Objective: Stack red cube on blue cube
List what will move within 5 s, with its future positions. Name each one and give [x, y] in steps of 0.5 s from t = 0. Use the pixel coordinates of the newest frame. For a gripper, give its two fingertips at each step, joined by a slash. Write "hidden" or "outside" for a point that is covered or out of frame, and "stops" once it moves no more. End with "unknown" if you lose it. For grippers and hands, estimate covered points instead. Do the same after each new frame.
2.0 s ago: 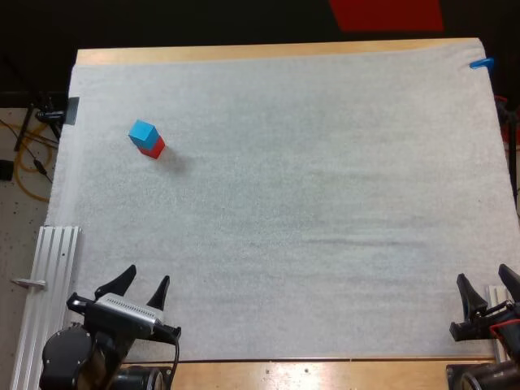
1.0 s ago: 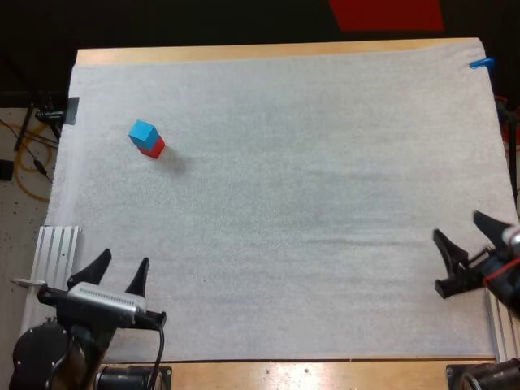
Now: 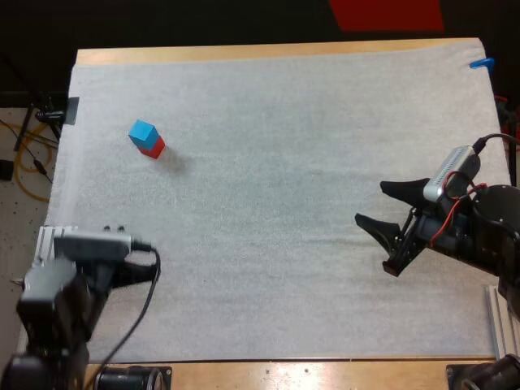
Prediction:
blue cube: [144, 135] [144, 135] [144, 135] [144, 135] [144, 135] [144, 135] [145, 136] [146, 136] [150, 137] [166, 143] [197, 154]
red cube: [151, 145] [151, 145] [151, 145] [151, 145] [151, 145] [151, 145] [151, 145] [151, 145] [152, 145] [162, 148] [185, 155]
robot's left gripper: [109, 232]/[122, 231] [93, 160]/[93, 160] [100, 116]/[100, 116] [104, 118]/[104, 118] [108, 109]/[108, 109] [121, 116]/[121, 116] [131, 117]/[131, 117] [134, 119]/[134, 119] [140, 127]/[140, 127] [146, 139]/[146, 139] [157, 138]/[157, 138]

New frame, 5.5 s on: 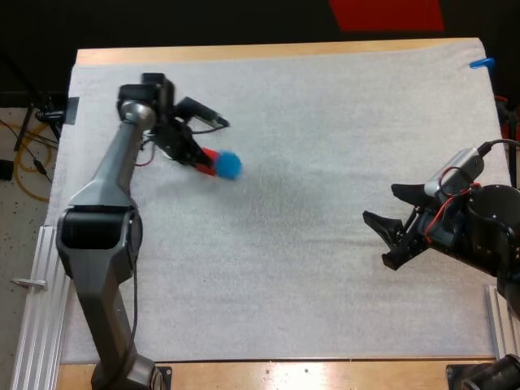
blue cube: [228, 165] [274, 197] [289, 209] stops
red cube: [207, 162] [258, 188] [275, 197] [275, 197] [275, 197] [275, 197] [275, 197] [275, 197] [275, 195] [275, 190] hidden
robot's left gripper: [199, 155]/[199, 155] [255, 175]/[255, 175] [263, 152]/[263, 152] [220, 152]/[220, 152] [178, 227]/[178, 227] [154, 261]/[165, 269] [142, 252]/[178, 278] stops
robot's right gripper: [369, 219]/[392, 185] [369, 219]/[392, 185] [369, 219]/[392, 185] [374, 214]/[399, 181] [380, 211]/[407, 179] [335, 221]/[357, 190] [285, 182]/[311, 147] [260, 197]/[285, 166] [260, 201]/[284, 172] [266, 192]/[280, 176] [263, 157]/[279, 139]

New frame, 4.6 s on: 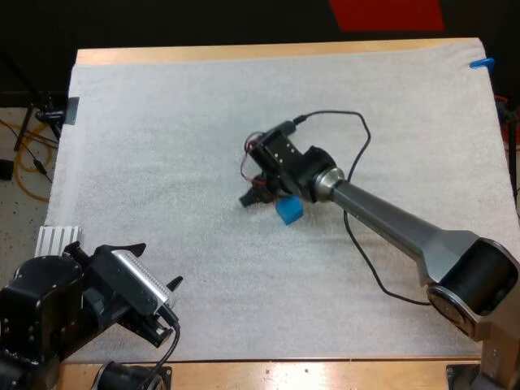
red cube: [275, 188] hidden hidden hidden hidden hidden hidden hidden [288, 202] stops
robot's left gripper: [142, 252]/[178, 278] [142, 252]/[178, 278] [142, 252]/[178, 278] [142, 252]/[178, 278] [142, 252]/[178, 278] [142, 252]/[178, 278] [145, 251]/[181, 278] [155, 186]/[194, 208] [98, 142]/[141, 149] [78, 177]/[127, 188] [75, 290]/[128, 306]
robot's right gripper: [262, 187]/[276, 170] [268, 159]/[285, 140] [284, 184]/[300, 167] [274, 202]/[290, 185] [276, 198]/[292, 181] [275, 203]/[295, 180] [273, 188]/[295, 164] [337, 122]/[366, 100] [478, 76]/[518, 64] [502, 136]/outside [508, 258]/outside

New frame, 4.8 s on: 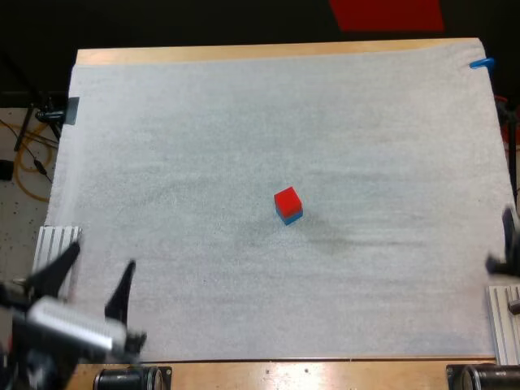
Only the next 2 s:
robot's left gripper: [78, 248]/[129, 262] [84, 351]/[135, 367] [92, 361]/[141, 377] [88, 324]/[137, 335] [106, 275]/[148, 280]
robot's right gripper: [505, 211]/outside [510, 290]/outside [496, 310]/outside [481, 292]/outside [469, 286]/[508, 272]

